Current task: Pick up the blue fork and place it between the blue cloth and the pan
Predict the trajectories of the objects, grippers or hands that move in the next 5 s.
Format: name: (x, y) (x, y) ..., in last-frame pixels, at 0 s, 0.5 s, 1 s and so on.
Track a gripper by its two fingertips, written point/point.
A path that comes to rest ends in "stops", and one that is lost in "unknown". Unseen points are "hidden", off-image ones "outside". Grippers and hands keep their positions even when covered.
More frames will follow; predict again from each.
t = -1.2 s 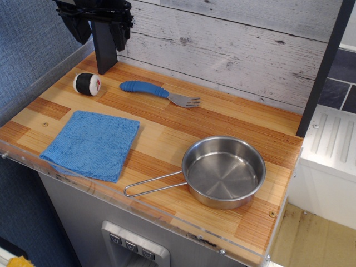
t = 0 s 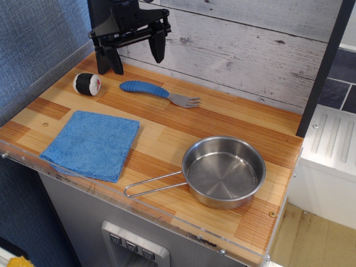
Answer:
blue-handled fork: (159, 93) (159, 93) (159, 93) (159, 93) (159, 94) (158, 89) (158, 81) (158, 73) (145, 75) (146, 86) (149, 103)
black robot gripper: (120, 75)/(159, 62) (131, 84)/(162, 69) (143, 94)/(165, 77) (146, 99)/(163, 83) (145, 99)/(158, 87) (144, 92)/(157, 82) (141, 82)/(157, 72) (138, 72)/(156, 63) (131, 73)/(150, 68) (136, 78)/(154, 77) (142, 92)/(159, 94)

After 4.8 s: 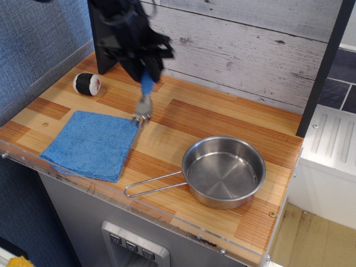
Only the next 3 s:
blue-handled fork: (146, 92) (152, 119) (157, 146) (160, 156) (162, 155) stops
black robot gripper: (139, 81)/(156, 82) (146, 108)/(163, 111) (153, 135)/(171, 140) (156, 146)/(174, 151) (157, 145)/(175, 150) (154, 132)/(180, 138) (151, 119)/(185, 125)

